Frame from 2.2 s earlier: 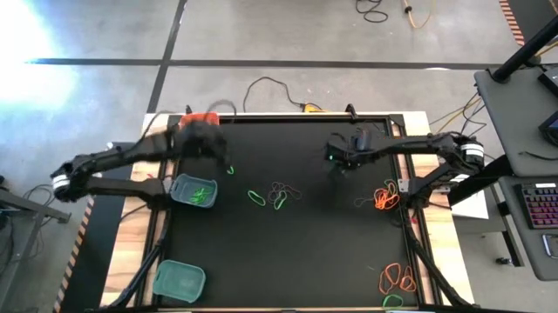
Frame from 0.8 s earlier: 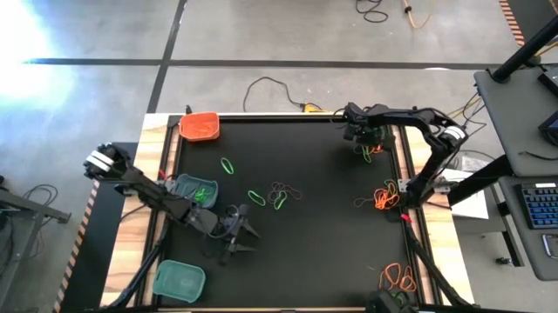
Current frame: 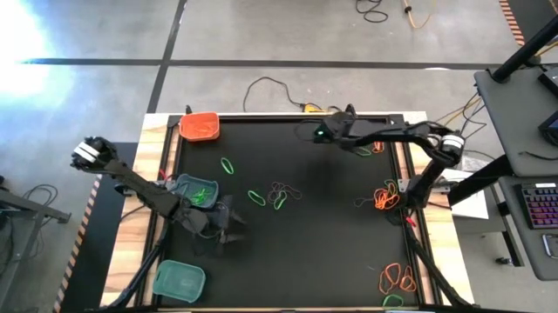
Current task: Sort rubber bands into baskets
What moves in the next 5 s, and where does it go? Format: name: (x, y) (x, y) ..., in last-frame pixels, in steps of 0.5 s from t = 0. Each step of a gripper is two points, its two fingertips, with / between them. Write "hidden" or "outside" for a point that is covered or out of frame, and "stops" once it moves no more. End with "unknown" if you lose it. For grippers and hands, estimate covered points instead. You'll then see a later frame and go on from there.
orange rubber band: hidden hidden hidden hidden hidden hidden (265, 164) (265, 164) (266, 164) (260, 156) (251, 145)
left gripper: (247, 223)/(245, 237) (226, 174)/(237, 181) (224, 169)/(237, 176) (225, 168)/(238, 175) (226, 167)/(239, 174) (231, 170)/(240, 180) (245, 166)/(245, 179) (254, 163)/(250, 173) (258, 163)/(255, 168) (256, 155)/(254, 158) (244, 142)/(242, 145)
right gripper: (326, 144)/(329, 146) (275, 152)/(277, 155) (262, 168)/(265, 170) (260, 170)/(266, 172) (257, 172)/(266, 175) (261, 174)/(272, 177) (275, 178)/(285, 186) (284, 181)/(292, 192) (285, 182)/(294, 193) (284, 187)/(293, 199) (280, 193)/(290, 207)

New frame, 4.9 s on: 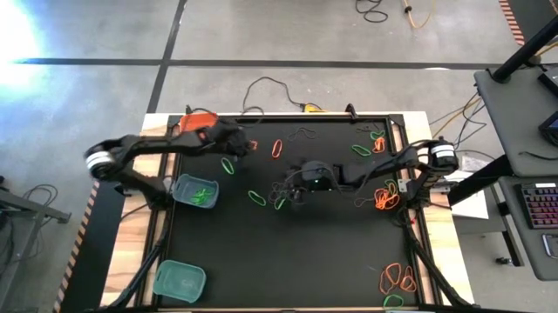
orange rubber band: (251, 145) hidden hidden hidden (200, 132) hidden hidden (201, 130) (201, 130) hidden hidden
left gripper: (251, 144)/(249, 147) (215, 133)/(213, 136) (212, 131)/(209, 134) (217, 129)/(211, 137) (232, 129)/(228, 139) (255, 135)/(255, 145) (267, 146)/(264, 155) (278, 158)/(273, 166) (275, 157)/(271, 161) (250, 151)/(247, 154) (229, 143)/(226, 146)
right gripper: (281, 192)/(291, 206) (276, 198)/(283, 213) (276, 199)/(283, 214) (279, 195)/(284, 210) (283, 188)/(287, 202) (286, 181)/(291, 196) (287, 182)/(292, 197) (288, 183)/(294, 197) (289, 185)/(294, 199) (290, 189)/(295, 203) (292, 200)/(295, 214)

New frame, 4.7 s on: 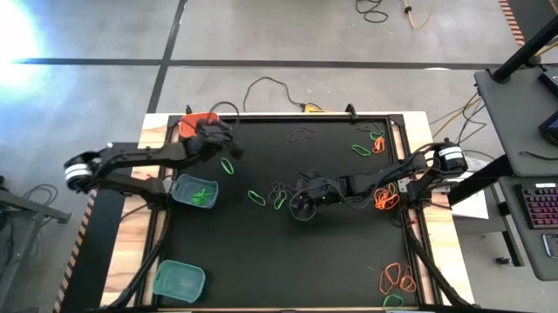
left gripper: (235, 148)/(232, 150) (225, 140)/(222, 143) (214, 132)/(212, 135) (218, 131)/(210, 140) (223, 142)/(214, 152) (236, 167)/(228, 179) (240, 201)/(231, 210) (239, 202)/(239, 217) (235, 207)/(232, 222) (223, 207)/(218, 221) (223, 206)/(218, 220)
right gripper: (291, 190)/(296, 204) (293, 206)/(294, 221) (294, 222)/(292, 237) (294, 219)/(291, 235) (293, 209)/(291, 224) (291, 190)/(291, 205) (288, 192)/(288, 207) (286, 191)/(287, 206) (284, 191)/(286, 205) (280, 190)/(284, 204) (278, 190)/(283, 203)

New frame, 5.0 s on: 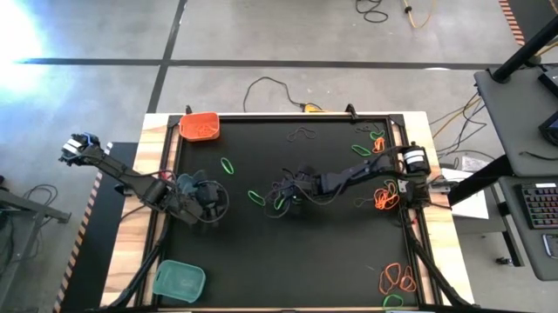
black rubber band: hidden hidden hidden hidden hidden hidden hidden (248, 244) (245, 255) (243, 270) (251, 279)
left gripper: (223, 206)/(218, 220) (226, 208)/(221, 223) (226, 208)/(221, 223) (227, 208)/(221, 223) (227, 208)/(221, 223) (227, 208)/(221, 223) (225, 207)/(220, 222) (222, 207)/(217, 221) (227, 227)/(219, 239) (238, 257)/(227, 266) (249, 274)/(238, 284)
right gripper: (278, 190)/(283, 203) (278, 190)/(283, 201) (279, 191)/(283, 198) (280, 191)/(283, 196) (280, 192)/(283, 196) (280, 192)/(283, 195) (274, 194)/(276, 197) (260, 221)/(261, 223) (252, 249)/(253, 252) (251, 267)/(252, 269) (257, 278)/(258, 281)

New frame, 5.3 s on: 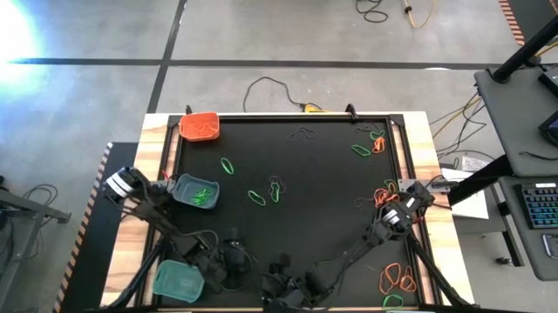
left gripper: (248, 280)/(245, 283) (241, 281)/(238, 284) (234, 283)/(231, 285) (194, 283)/(192, 286) (185, 281)/(184, 283) (190, 279)/(187, 283) (193, 278)/(187, 286) (195, 277)/(187, 289) (237, 258)/(228, 271) (258, 223)/(253, 238) (237, 188)/(235, 202)
right gripper: (260, 277)/(260, 287) (261, 279)/(260, 291) (262, 281)/(261, 295) (264, 283)/(262, 297) (263, 284)/(261, 298) (262, 283)/(261, 297) (262, 283)/(261, 297) (262, 283)/(261, 296) (264, 278)/(261, 292) (261, 266)/(260, 280) (255, 227)/(256, 241)

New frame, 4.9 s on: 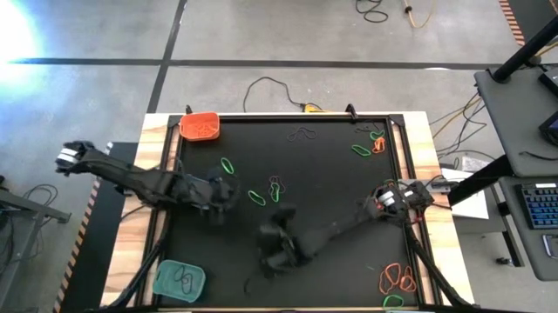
left gripper: (239, 192)/(235, 207) (230, 172)/(235, 184) (227, 169)/(235, 180) (223, 166)/(234, 175) (228, 164)/(237, 173) (230, 168)/(235, 171) (230, 169)/(233, 171) (227, 171)/(230, 173) (218, 182)/(220, 182) (208, 193)/(211, 192) (203, 200)/(208, 198)
right gripper: (255, 237)/(256, 251) (252, 188)/(255, 202) (253, 187)/(259, 199) (254, 186)/(263, 197) (257, 188)/(266, 199) (257, 187)/(267, 198) (258, 186)/(267, 196) (258, 184)/(268, 194) (258, 183)/(268, 193) stops

